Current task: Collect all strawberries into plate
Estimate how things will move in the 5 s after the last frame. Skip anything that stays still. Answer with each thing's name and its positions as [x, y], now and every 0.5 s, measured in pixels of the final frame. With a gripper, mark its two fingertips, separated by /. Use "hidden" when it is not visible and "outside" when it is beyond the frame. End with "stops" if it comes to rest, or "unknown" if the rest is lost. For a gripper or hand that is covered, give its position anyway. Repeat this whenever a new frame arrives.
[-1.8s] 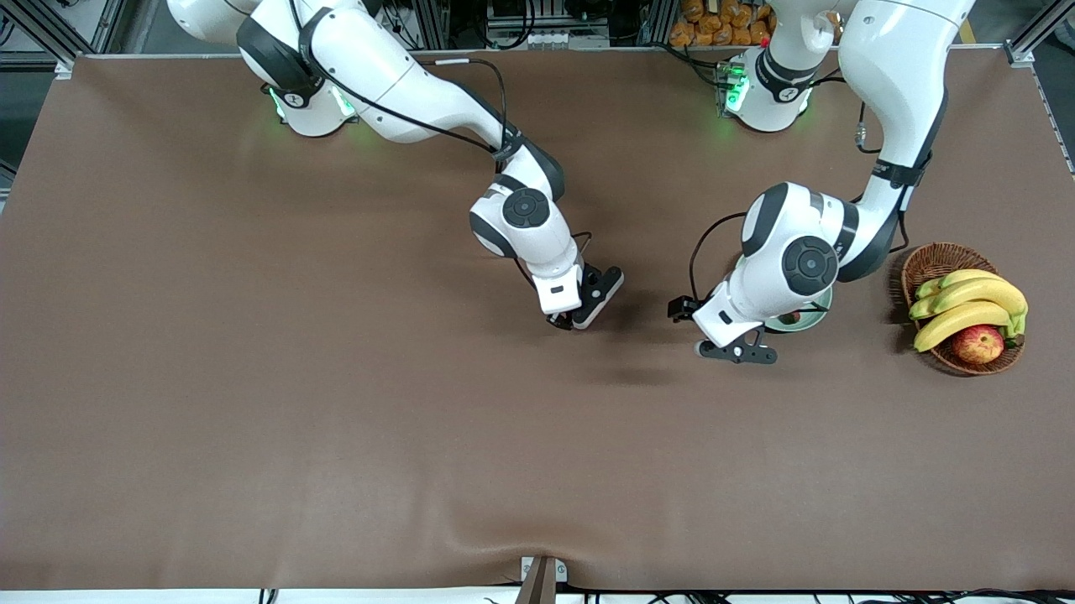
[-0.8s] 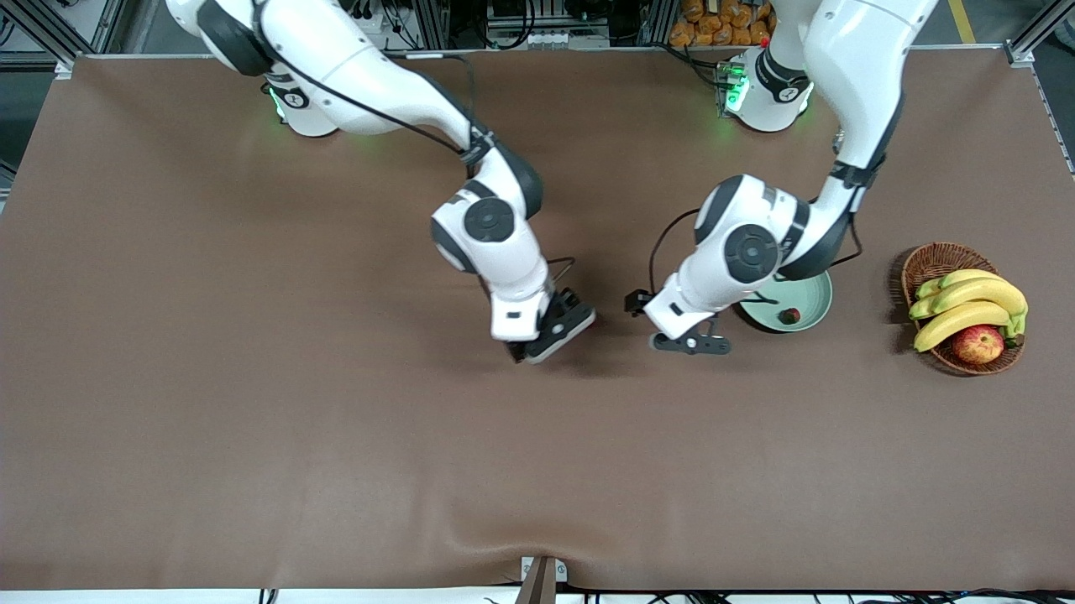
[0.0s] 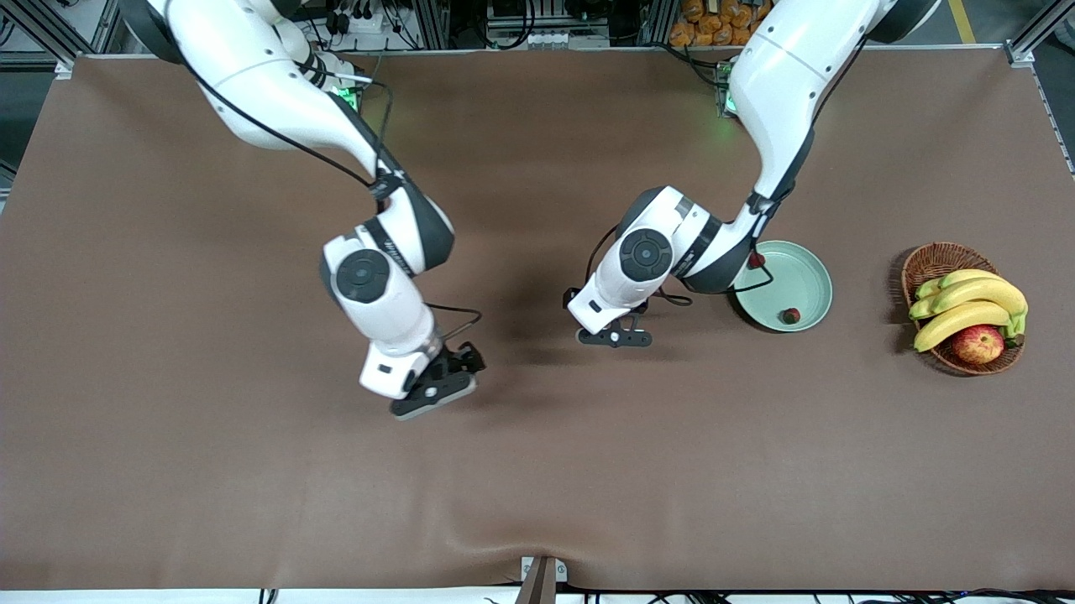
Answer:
robot's left gripper: [576, 309]/[619, 311] [579, 317]/[612, 320] [576, 322]/[608, 325] [578, 323]/[605, 326] [576, 321]/[602, 323] [580, 321]/[595, 323] [588, 327]/[603, 328] [650, 335]/[666, 334] [718, 323]/[735, 322] [761, 300]/[778, 298] [786, 297]/[802, 297]
robot's right gripper: [425, 402]/[471, 382] [352, 387]/[404, 372] [322, 371]/[376, 358] [315, 371]/[369, 358] [310, 371]/[364, 360] [310, 371]/[364, 360] [309, 371]/[363, 360] [299, 375]/[352, 361] [213, 358]/[271, 344] [159, 301]/[219, 292] [94, 228]/[159, 223]

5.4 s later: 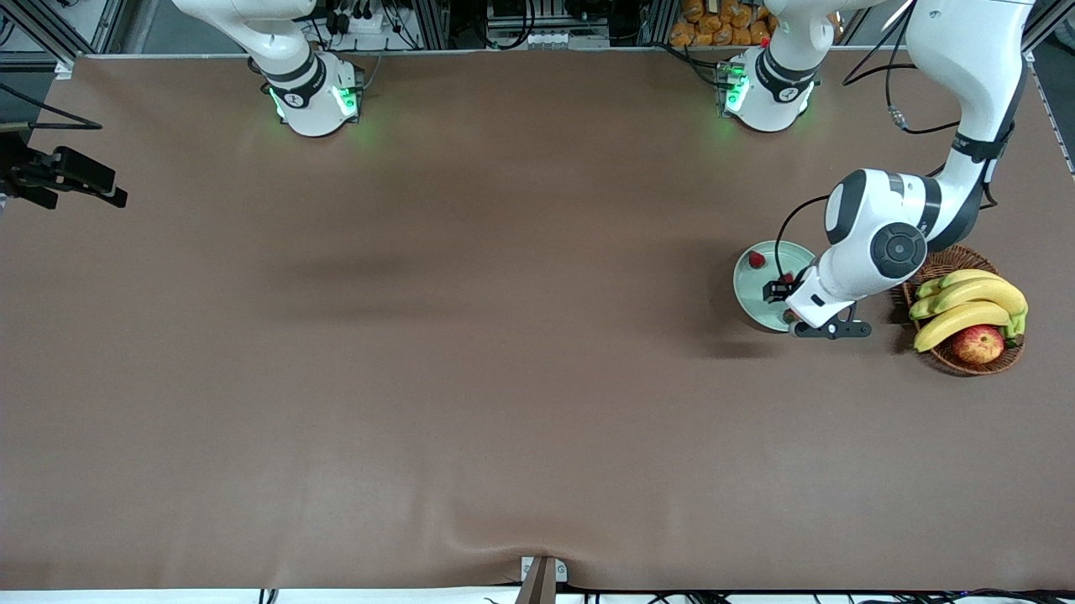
robot's left gripper: [772, 300]/[805, 300] [774, 319]/[821, 318] [794, 335]/[844, 333] [813, 351]/[867, 349] [842, 330]/[905, 327] [876, 286]/[946, 284] [893, 238]/[964, 236] [911, 256]/[982, 254] [918, 261]/[989, 259] [954, 244]/[1027, 242] [950, 240]/[1022, 238]
robot's right gripper: [61, 203]/[124, 201] [72, 191]/[135, 193] [74, 179]/[138, 182] [61, 180]/[128, 185] [54, 180]/[123, 184] [53, 180]/[122, 184] stops

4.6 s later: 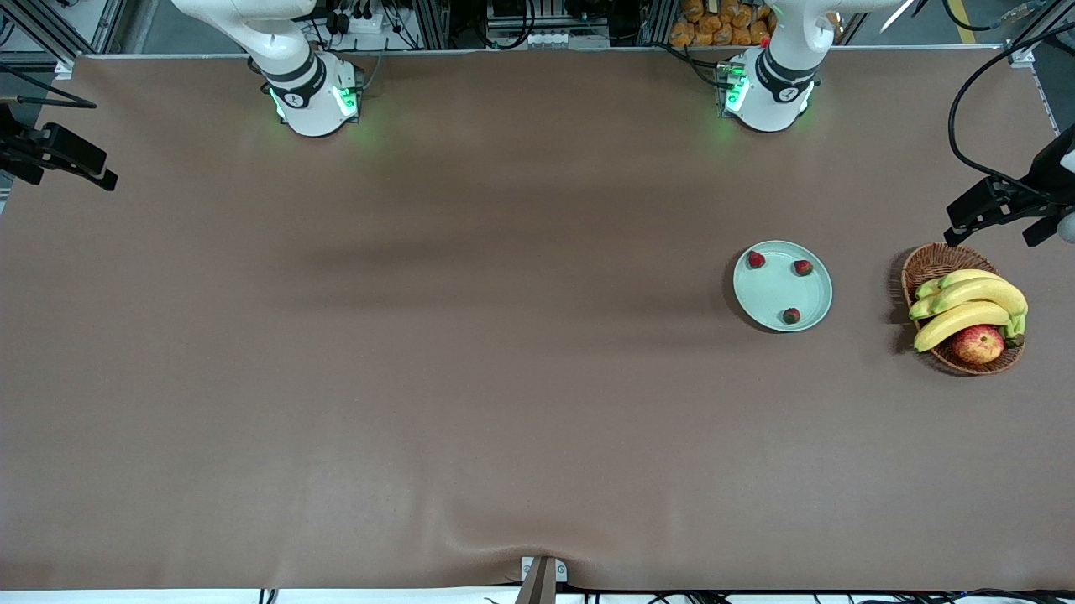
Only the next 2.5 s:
robot's left gripper: [952, 243]/[1025, 240] [949, 240]/[1022, 237] [941, 231]/[1012, 228] [933, 223]/[1002, 221] [931, 224]/[1001, 222] unknown

